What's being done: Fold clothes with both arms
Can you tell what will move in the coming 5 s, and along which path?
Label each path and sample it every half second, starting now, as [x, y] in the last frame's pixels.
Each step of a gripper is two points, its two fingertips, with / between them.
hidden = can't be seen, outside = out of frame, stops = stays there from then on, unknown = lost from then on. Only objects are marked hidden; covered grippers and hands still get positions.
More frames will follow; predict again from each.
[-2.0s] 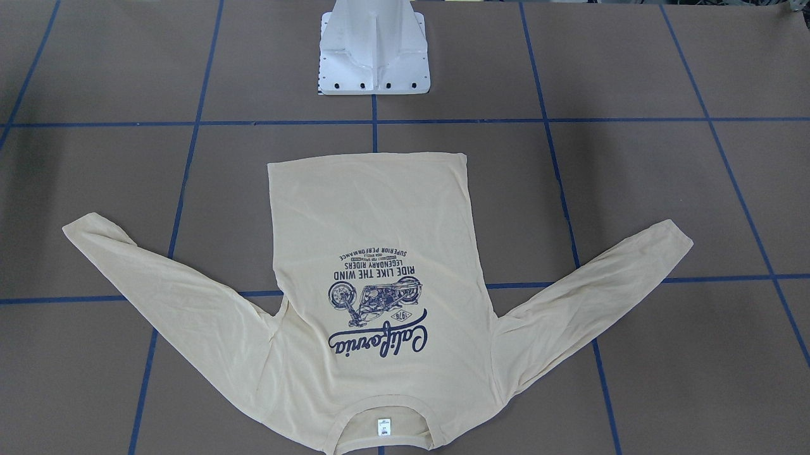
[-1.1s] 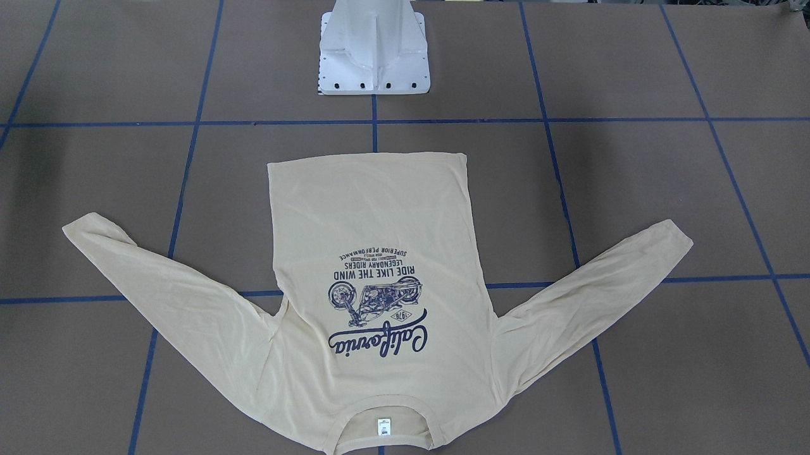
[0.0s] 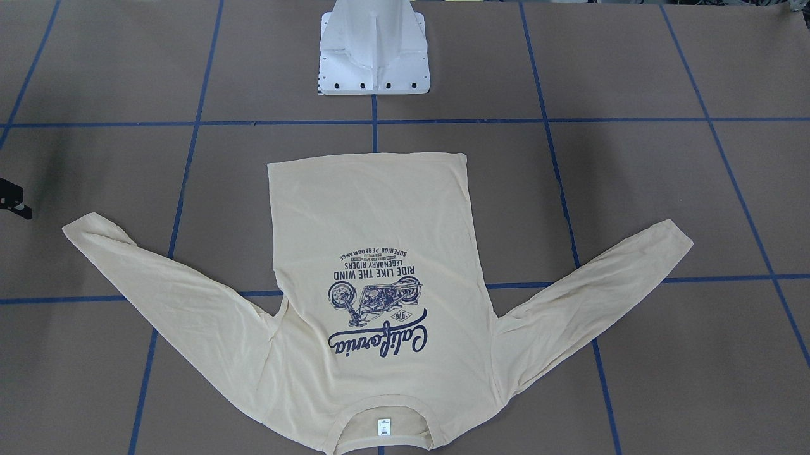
cream long-sleeve shirt: [376, 310] [376, 310] [376, 310] [376, 310] [376, 310] [376, 310] [376, 310] [377, 310] [384, 311] [395, 312] [405, 313]
robot's right gripper: [29, 216]/outside [79, 214]/[34, 229] [84, 217]/[40, 231] [85, 217]/[44, 230] [89, 218]/[53, 229] [88, 221]/[64, 229] [80, 229]/[80, 229] [77, 234]/[76, 234] [109, 251]/[108, 252] [196, 258]/[195, 259] [344, 273]/[343, 273]

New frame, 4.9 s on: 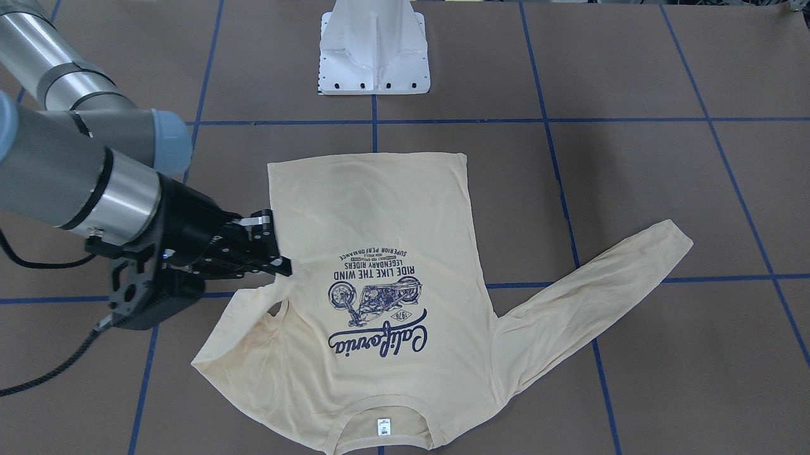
robot's left gripper: outside outside outside outside outside outside outside/[780, 223] [741, 234]/[703, 233] [693, 232]/[657, 235] [691, 227]/[655, 231] [693, 226]/[659, 229]
robot's right gripper: [286, 270]/[285, 270] [459, 276]/[458, 276] [485, 284]/[484, 284] [489, 291]/[488, 291] [520, 292]/[481, 300] [509, 285]/[454, 293] [425, 262]/[372, 267] [289, 234]/[234, 240] [167, 213]/[106, 224] [117, 201]/[58, 215] [114, 200]/[54, 214]

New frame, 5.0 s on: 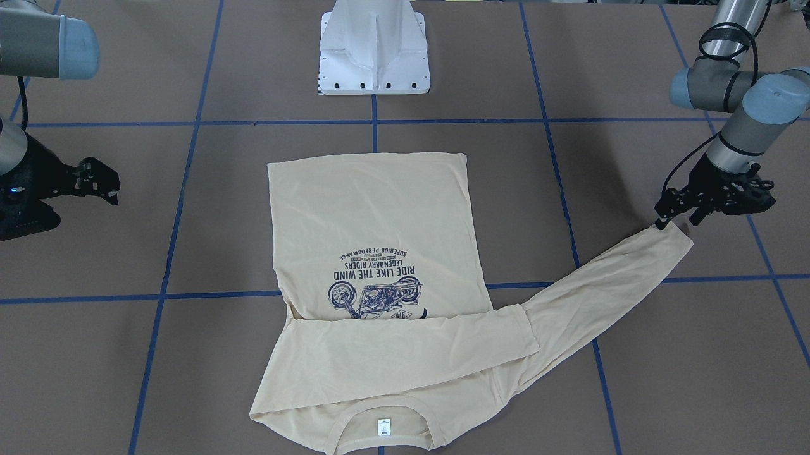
cream long-sleeve shirt: [415, 312] [415, 312] [415, 312] [415, 312] [415, 312] [411, 312] [396, 311] [381, 310] stops
robot's left gripper: [693, 225]/[659, 229] [689, 228]/[659, 231] [685, 229]/[659, 231] [675, 231]/[665, 232] [663, 230]/[662, 230] [633, 225]/[633, 225] [560, 237]/[560, 237] [418, 207]/[417, 207] [355, 248]/[354, 249] [327, 269]/[327, 270] [297, 239]/[295, 239]
robot's right gripper: [114, 200]/[54, 214] [114, 200]/[55, 214] [114, 200]/[55, 214] [114, 201]/[54, 214] [110, 201]/[50, 215] [91, 190]/[30, 201] [71, 180]/[10, 190] stops

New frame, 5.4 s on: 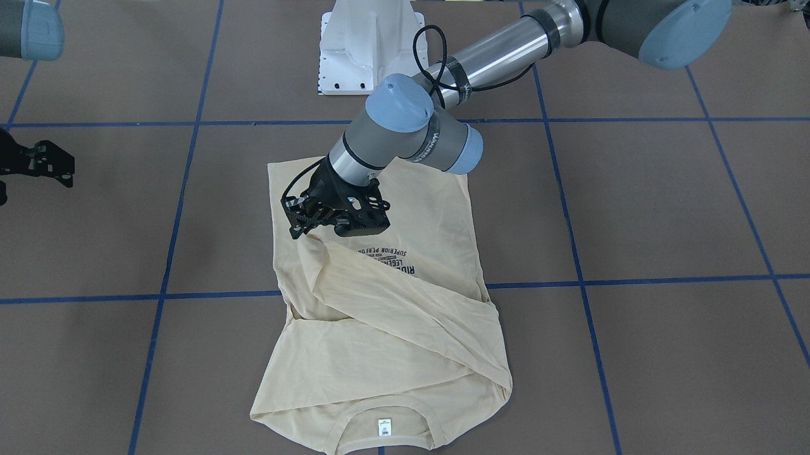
robot's left gripper: [301, 231]/[281, 230] [332, 224]/[289, 221] [398, 199]/[358, 196] [440, 168]/[400, 166] [444, 163]/[404, 161] [444, 162]/[404, 161] [445, 163]/[405, 162] [446, 164]/[406, 163] [447, 165]/[407, 164] [448, 165]/[408, 164] [458, 163]/[419, 165]
robot's right gripper: [70, 182]/[8, 191] [85, 182]/[27, 194] [162, 183]/[111, 195] [246, 170]/[202, 179] [282, 168]/[241, 178] [286, 169]/[247, 178] [288, 168]/[253, 175] [289, 166]/[265, 171] [288, 166]/[272, 170] [282, 166]/[281, 166] [283, 165]/[282, 165]

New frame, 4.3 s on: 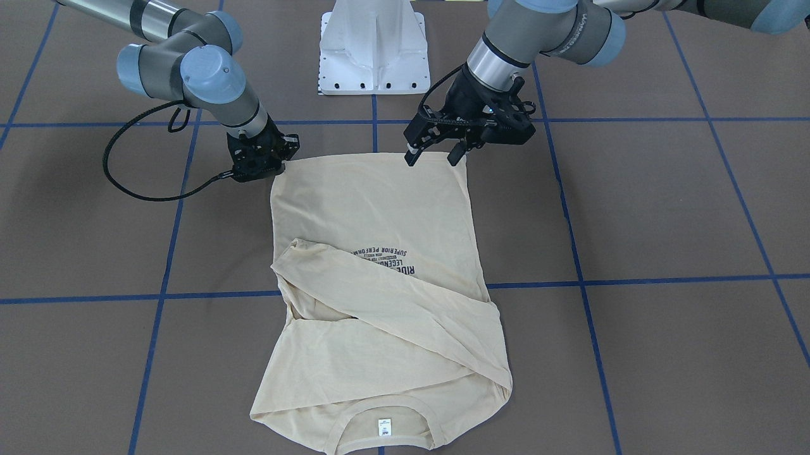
cream long-sleeve shirt: [380, 310] [380, 309] [380, 309] [380, 308] [380, 307] [380, 307] [380, 307] [379, 307] [379, 306] [375, 294] [366, 263]
robot's left gripper: [448, 165]/[408, 164] [451, 165]/[412, 164] [467, 159]/[430, 164] [479, 154]/[444, 162] [481, 159]/[451, 166] [474, 162]/[456, 166] [470, 159]/[452, 163] [467, 158]/[452, 161] [459, 159]/[458, 159] [455, 146]/[455, 146] [451, 120]/[450, 120]
robot's right gripper: [281, 167]/[281, 167] [283, 165]/[282, 165] [282, 165]/[281, 165] [282, 165]/[281, 165] [280, 165]/[279, 165] [279, 166]/[279, 166] [279, 166]/[278, 166] [278, 166]/[278, 166] [278, 166]/[278, 166] [276, 158]/[275, 158] [254, 123]/[254, 123]

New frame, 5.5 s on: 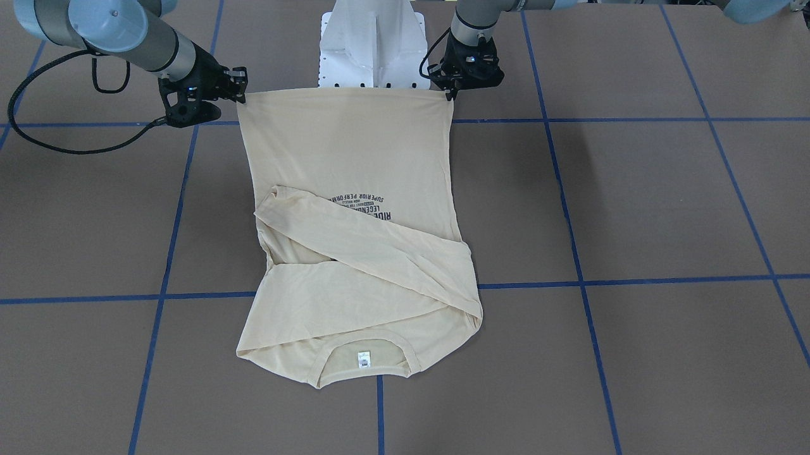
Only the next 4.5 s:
cream long-sleeve shirt: [357, 230] [359, 249] [361, 268] [363, 286] [362, 290] [361, 294] stops
robot's left gripper: [449, 92]/[448, 92] [448, 116]/[447, 116] [468, 179]/[467, 179] [477, 272]/[476, 272] [481, 305]/[480, 305] [510, 328]/[509, 329] [501, 326]/[500, 327] [491, 324]/[490, 324] [492, 324]/[491, 325] [495, 331]/[494, 331]
robot's right gripper: [242, 96]/[242, 96] [244, 145]/[243, 145] [242, 214]/[241, 214] [265, 305]/[264, 305] [268, 340]/[267, 340] [262, 347]/[261, 347] [246, 357]/[245, 357] [227, 371]/[227, 371] [232, 369]/[231, 369] [237, 365]/[236, 365]

